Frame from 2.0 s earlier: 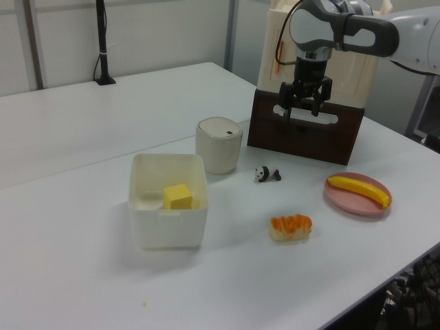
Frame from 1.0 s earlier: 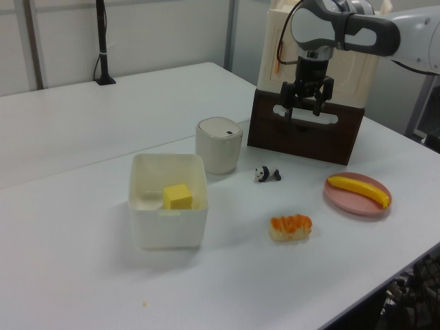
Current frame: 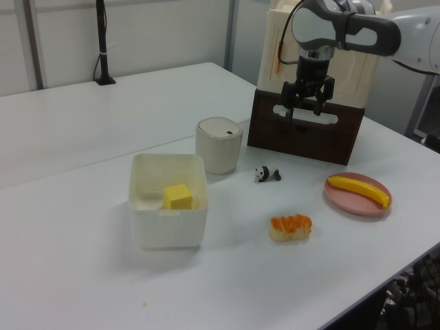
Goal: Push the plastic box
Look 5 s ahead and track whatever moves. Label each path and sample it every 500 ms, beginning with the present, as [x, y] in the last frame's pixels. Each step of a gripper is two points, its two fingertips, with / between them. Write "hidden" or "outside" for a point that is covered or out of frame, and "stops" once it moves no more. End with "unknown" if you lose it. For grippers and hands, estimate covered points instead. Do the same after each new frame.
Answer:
gripper: [316, 115]/[290, 120] [316, 115]/[290, 120] [317, 115]/[291, 120] [320, 115]/[294, 120] [322, 114]/[295, 119] [322, 114]/[295, 119] [322, 114]/[295, 119] [322, 114]/[295, 119] [319, 116]/[293, 121] [319, 115]/[293, 120] [303, 117]/[277, 122]

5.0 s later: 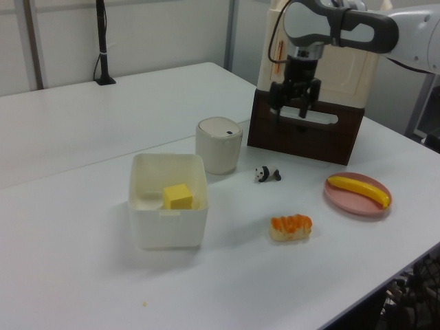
white plastic box: [168, 200] [168, 200] [168, 200] [168, 200] [168, 200] [182, 201] [192, 200] [192, 199] [192, 199] [192, 199] [182, 201]
yellow cube: [177, 198] [177, 198] [177, 198] [177, 198] [177, 198] [186, 199] [195, 197] [196, 197] [196, 197] [196, 197] [185, 198]
gripper: [301, 117]/[276, 122] [268, 110]/[250, 115] [233, 129]/[223, 141] [191, 163]/[186, 180] [187, 176]/[187, 195] [207, 173]/[214, 190] [220, 160]/[229, 177] [236, 140]/[243, 156] [249, 138]/[257, 153] [245, 165]/[256, 179] [219, 174]/[228, 190]

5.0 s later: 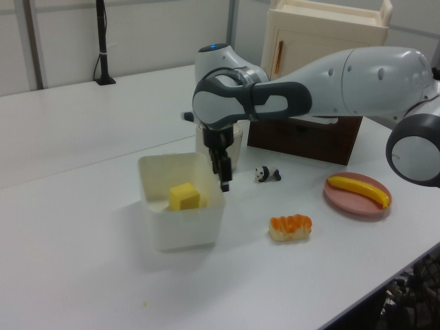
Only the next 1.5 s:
white plastic box: [181, 201] [161, 201] stops
yellow cube: [184, 198] [172, 199] stops
gripper: [218, 174]/[226, 191] [203, 181]/[203, 199] [249, 145]/[241, 159] [300, 119]/[278, 125]

